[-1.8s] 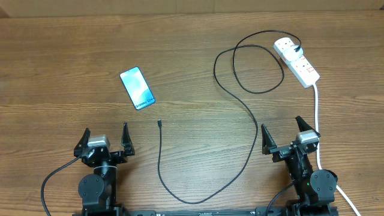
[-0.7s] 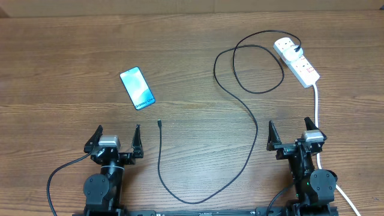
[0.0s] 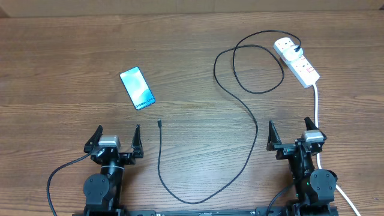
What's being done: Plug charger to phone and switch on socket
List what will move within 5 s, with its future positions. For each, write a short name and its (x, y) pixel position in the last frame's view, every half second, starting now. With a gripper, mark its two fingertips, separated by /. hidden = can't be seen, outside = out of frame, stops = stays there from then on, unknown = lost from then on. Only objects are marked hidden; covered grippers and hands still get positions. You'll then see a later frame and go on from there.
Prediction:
robot's left gripper: (102, 127)/(135, 126) (102, 127)/(135, 126) (102, 127)/(135, 126) (102, 127)/(135, 126) (102, 127)/(135, 126) (102, 127)/(135, 126) (102, 127)/(135, 126) (102, 127)/(135, 126) (101, 127)/(133, 126) (101, 125)/(134, 124) (98, 119)/(137, 128)

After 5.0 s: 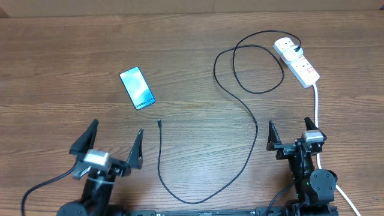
robot's left gripper: (98, 119)/(137, 128) (95, 101)/(135, 111) (108, 70)/(144, 74) (131, 74)/(154, 71) (145, 84)/(145, 84) (136, 89)/(139, 89) (137, 82)/(137, 82) (125, 88)/(152, 80) (127, 94)/(152, 87) (131, 93)/(149, 88) (125, 95)/(150, 88)

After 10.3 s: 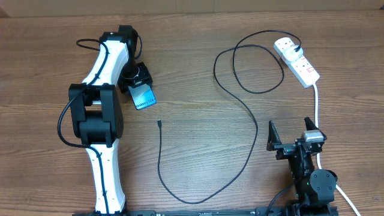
blue-screen smartphone: (139, 89) (139, 89) (141, 89) (146, 87) (159, 79) (172, 70) (176, 65) (176, 65) (177, 67) (180, 72) (183, 79)
robot's left gripper: (132, 93)/(147, 87) (133, 93)/(148, 87) (134, 94)/(149, 87) (140, 92)/(154, 84) (158, 87)/(170, 78) (171, 77)/(176, 65) (174, 71)/(177, 59) (174, 71)/(177, 58) (175, 73)/(178, 60) (173, 80)/(180, 68) (179, 89)/(189, 79)
robot's right gripper: (272, 122)/(305, 119) (272, 122)/(305, 119) (272, 122)/(305, 119) (272, 122)/(305, 119) (272, 122)/(305, 119) (267, 124)/(299, 117) (265, 115)/(294, 106) (247, 69)/(271, 69) (200, 80)/(219, 81) (194, 85)/(212, 87) (188, 95)/(203, 99)

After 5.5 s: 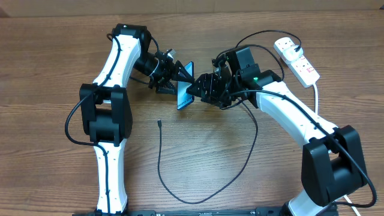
blue-screen smartphone: (186, 86) (187, 87) (189, 89) (190, 91) (194, 84) (193, 73) (190, 69) stops
robot's left gripper: (180, 91)/(191, 82) (181, 93)/(192, 84) (185, 96)/(197, 88) (184, 97)/(198, 87) (183, 94)/(199, 80) (187, 74)/(191, 65) (192, 66)/(193, 59) (192, 65)/(193, 59) (191, 65)/(192, 60) (190, 64)/(190, 61) (191, 61)/(191, 60)
robot's right gripper: (188, 93)/(201, 99) (179, 96)/(190, 101) (184, 101)/(190, 104) (191, 104)/(191, 104) (193, 100)/(193, 100) (194, 85)/(194, 85) (193, 83)/(193, 83) (193, 83)/(193, 83) (189, 83)/(189, 83) (186, 84)/(186, 84) (183, 83)/(187, 87)

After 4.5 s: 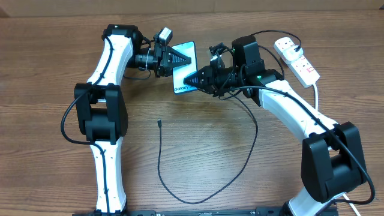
blue-screen smartphone: (185, 67) (187, 68) (188, 73) (181, 78) (175, 83) (179, 83) (184, 82) (192, 84) (202, 85) (203, 85) (188, 80)
robot's left gripper: (190, 64)/(190, 61) (191, 61)/(191, 60) (193, 66)/(193, 66) (182, 73)/(182, 73) (179, 80)/(179, 80) (197, 82)/(197, 82) (188, 77)/(188, 77) (198, 83)/(198, 83) (204, 81)/(204, 81) (205, 80)/(205, 80) (188, 76)/(188, 76)
robot's right gripper: (186, 84)/(186, 84) (183, 83)/(187, 87) (182, 83)/(196, 93) (198, 88)/(215, 97) (212, 92)/(234, 102) (238, 94)/(260, 107) (267, 87)/(288, 104) (267, 86)/(288, 103) (268, 86)/(288, 103) (268, 86)/(288, 103) (268, 83)/(288, 100)

